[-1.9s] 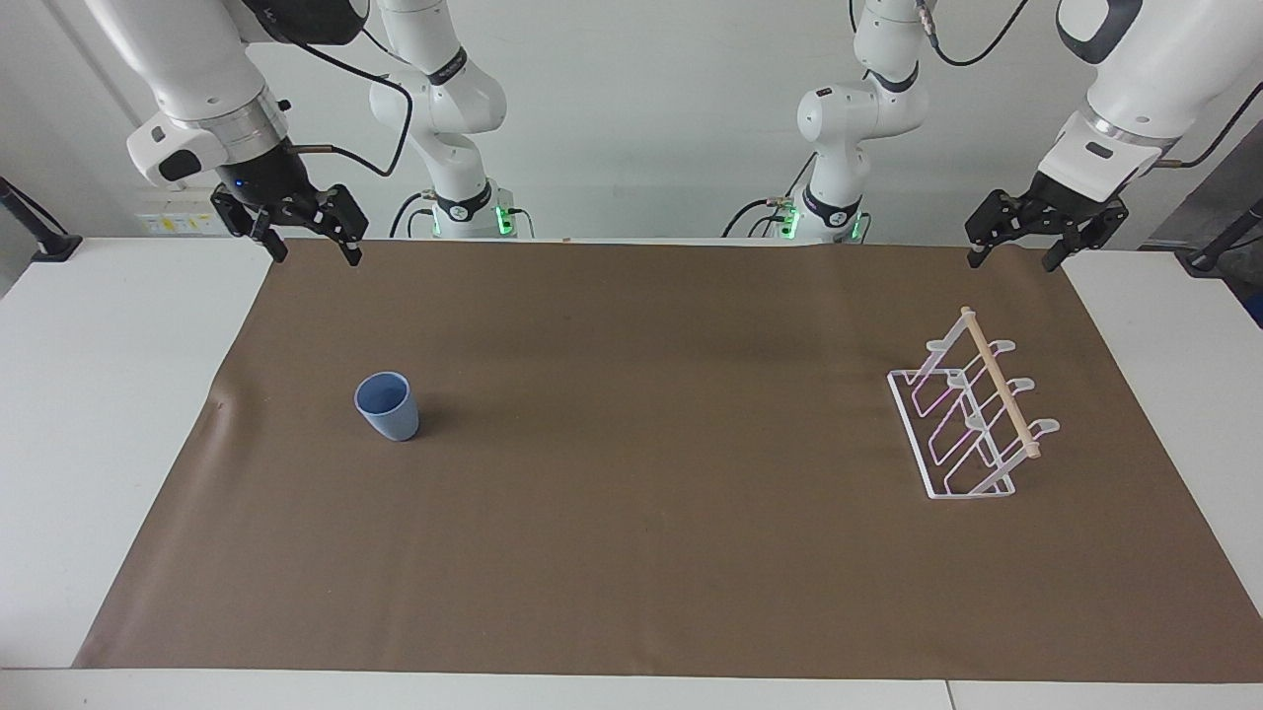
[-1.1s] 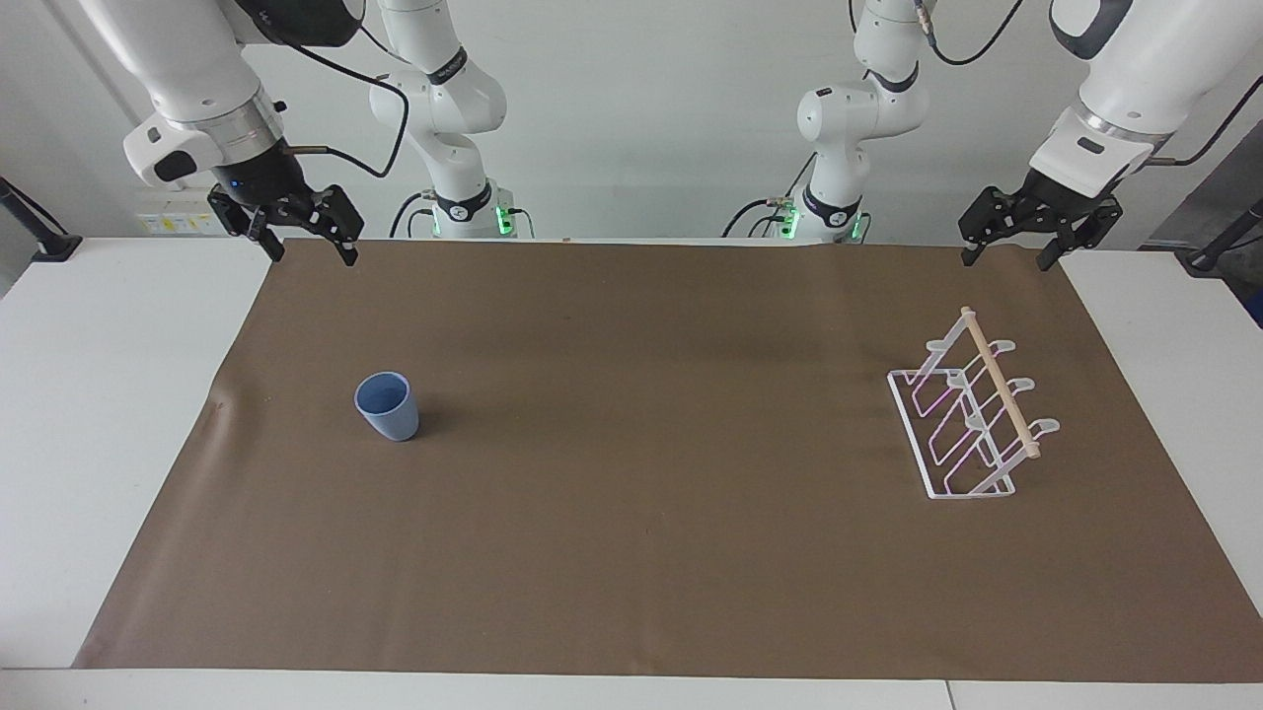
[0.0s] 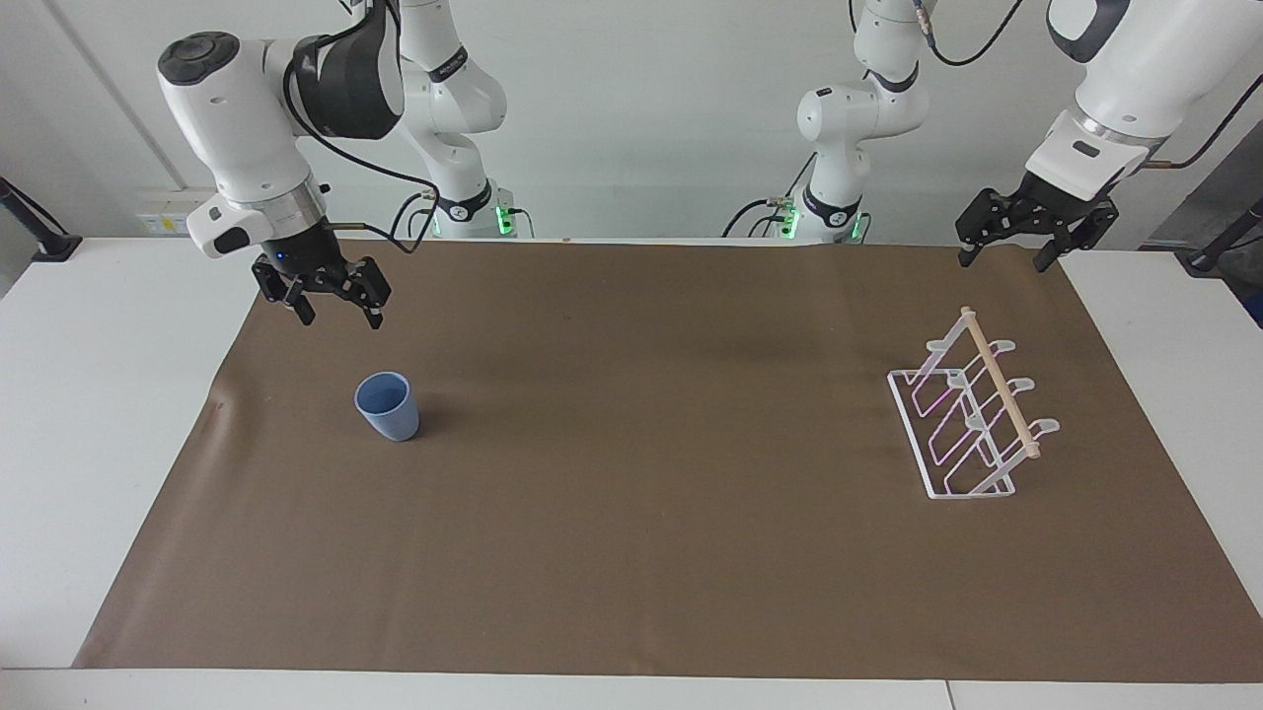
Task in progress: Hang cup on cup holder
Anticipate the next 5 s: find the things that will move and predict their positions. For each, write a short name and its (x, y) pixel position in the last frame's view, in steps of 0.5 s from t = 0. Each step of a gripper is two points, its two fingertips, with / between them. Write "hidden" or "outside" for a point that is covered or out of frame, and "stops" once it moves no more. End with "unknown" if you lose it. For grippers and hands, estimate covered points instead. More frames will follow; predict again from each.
blue cup: (389, 406) (389, 406) (389, 406) (389, 406) (389, 406) (389, 406) (389, 408) (387, 405) (387, 406) (396, 407) (448, 398)
robot's left gripper: (969, 261)/(1039, 265) (960, 262)/(1031, 266) (959, 262)/(1029, 266) (953, 264)/(1023, 269) (950, 264)/(1021, 268) (949, 263)/(1019, 268) (948, 263)/(1019, 267) (948, 263)/(1018, 268) (943, 262)/(1014, 267) (904, 265)/(966, 268) (876, 284)/(905, 271)
robot's right gripper: (313, 322)/(376, 326) (329, 361)/(392, 360) (356, 385)/(417, 382) (376, 393)/(433, 390) (382, 396)/(438, 393) (385, 397)/(438, 394) (402, 401)/(426, 399) (411, 401)/(415, 401) (411, 401)/(415, 401) (420, 403)/(423, 403) (464, 384)/(468, 383)

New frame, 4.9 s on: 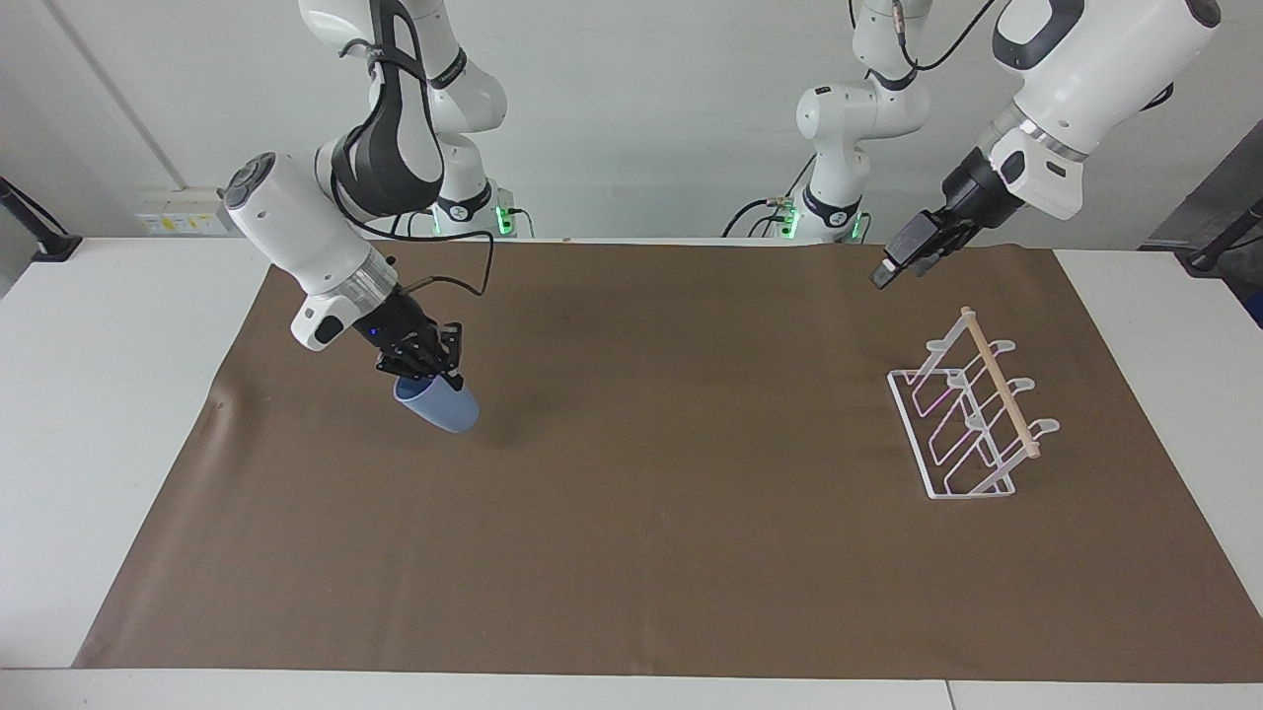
blue cup: (436, 402) (517, 373) (589, 328) (659, 284) (718, 266) (718, 266) (718, 265) (718, 264) (751, 288) (805, 307) (887, 320)
robot's left gripper: (881, 282)/(916, 271) (849, 280)/(847, 254) (821, 273)/(804, 240) (758, 284)/(743, 249) (739, 287)/(725, 249) (741, 288)/(726, 252) (740, 286)/(727, 258) (738, 287)/(726, 258) (763, 310)/(762, 286) (825, 324)/(836, 304) (893, 326)/(918, 304)
robot's right gripper: (456, 389)/(460, 388) (529, 358)/(531, 357) (593, 313)/(595, 311) (662, 262)/(664, 259) (720, 245)/(721, 242) (721, 245)/(722, 242) (719, 243)/(721, 240) (704, 265)/(715, 243) (656, 294)/(693, 251) (590, 318)/(647, 285) (456, 340)/(519, 325)

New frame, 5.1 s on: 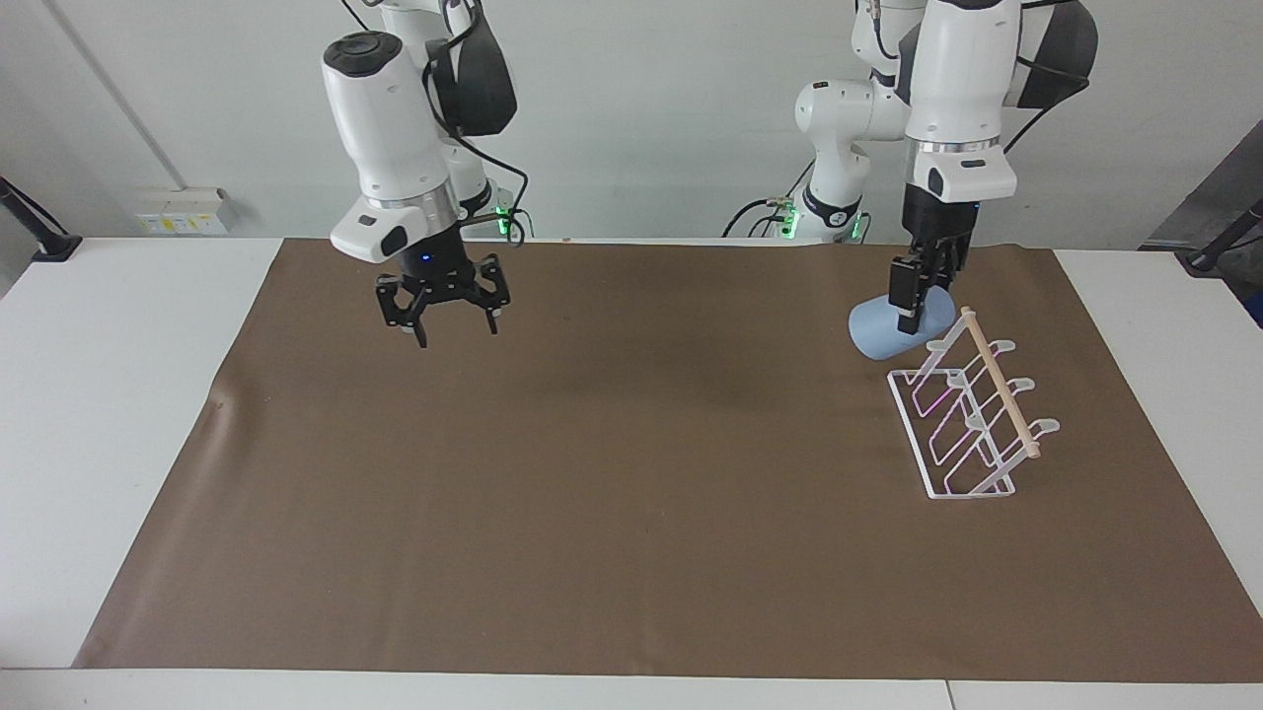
blue cup: (902, 323) (1016, 389) (1015, 416) (1008, 415) (991, 412) (978, 417) (957, 440) stops
robot's left gripper: (909, 330)/(935, 308) (1030, 394)/(1057, 371) (1028, 433)/(1060, 408) (1018, 431)/(1052, 406) (1000, 427)/(1034, 403) (983, 430)/(1016, 408) (985, 429)/(1031, 400) (976, 418)/(1029, 391) (977, 339)/(1044, 325) (970, 285)/(1040, 277) (985, 260)/(1053, 257)
robot's right gripper: (433, 342)/(497, 329) (337, 325)/(405, 320) (327, 298)/(396, 293) (305, 280)/(376, 277) (287, 278)/(359, 277) stops

